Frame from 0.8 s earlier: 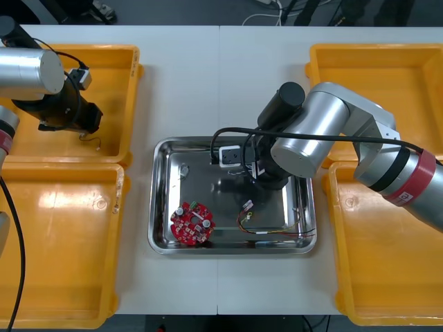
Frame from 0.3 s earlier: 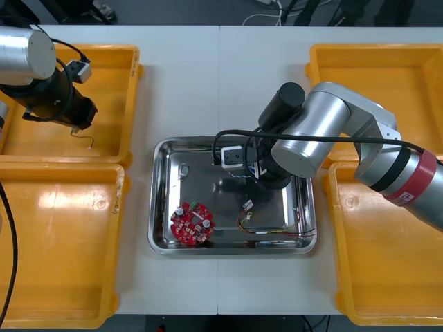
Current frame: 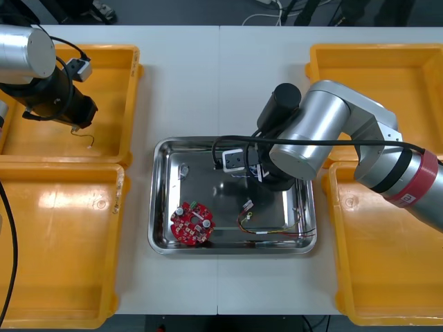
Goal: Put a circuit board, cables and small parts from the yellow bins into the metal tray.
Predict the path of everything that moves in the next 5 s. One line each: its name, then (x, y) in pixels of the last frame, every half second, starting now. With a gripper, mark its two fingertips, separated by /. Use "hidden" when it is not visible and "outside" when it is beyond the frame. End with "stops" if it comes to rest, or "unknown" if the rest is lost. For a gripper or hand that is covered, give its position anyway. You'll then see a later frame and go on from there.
short black cable with white connectors: (82, 136) (84, 140) (83, 142) (83, 142) (83, 142) (83, 142) (83, 142) (87, 140) (87, 138) (86, 134) (119, 142)
robot's left gripper: (84, 122)/(81, 121) (86, 126)/(83, 125) (95, 129)/(77, 124) (95, 132)/(76, 127) (93, 134)/(74, 129) (93, 135)/(74, 130) (92, 138)/(74, 134) (86, 136)/(82, 134) (85, 137)/(81, 135) (82, 129)/(77, 127) (114, 137)/(109, 136)
robot's right gripper: (265, 179)/(263, 158) (280, 177)/(282, 155) (300, 141)/(314, 121) (350, 138)/(375, 129) (382, 145)/(410, 146) (420, 165)/outside (425, 169)/outside (434, 172)/outside (417, 180)/outside (417, 183)/outside (422, 183)/outside

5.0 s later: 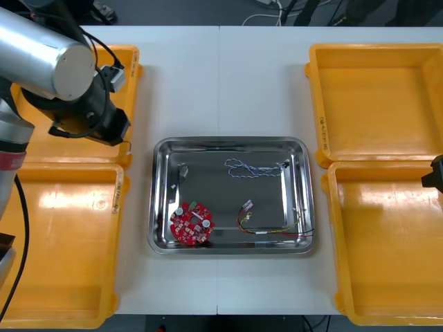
short black cable with white connectors: (119, 142) (166, 155) (201, 168) (211, 176) (211, 178) stops
robot's left gripper: (114, 137)/(109, 136) (164, 148)/(159, 147) (197, 160)/(192, 158) (206, 168)/(201, 166) (209, 171)/(197, 167) (213, 172)/(193, 165) (197, 168)/(176, 162) (160, 142)/(137, 138) (110, 128)/(85, 126) (56, 151)/(30, 149) (36, 184)/(10, 182)

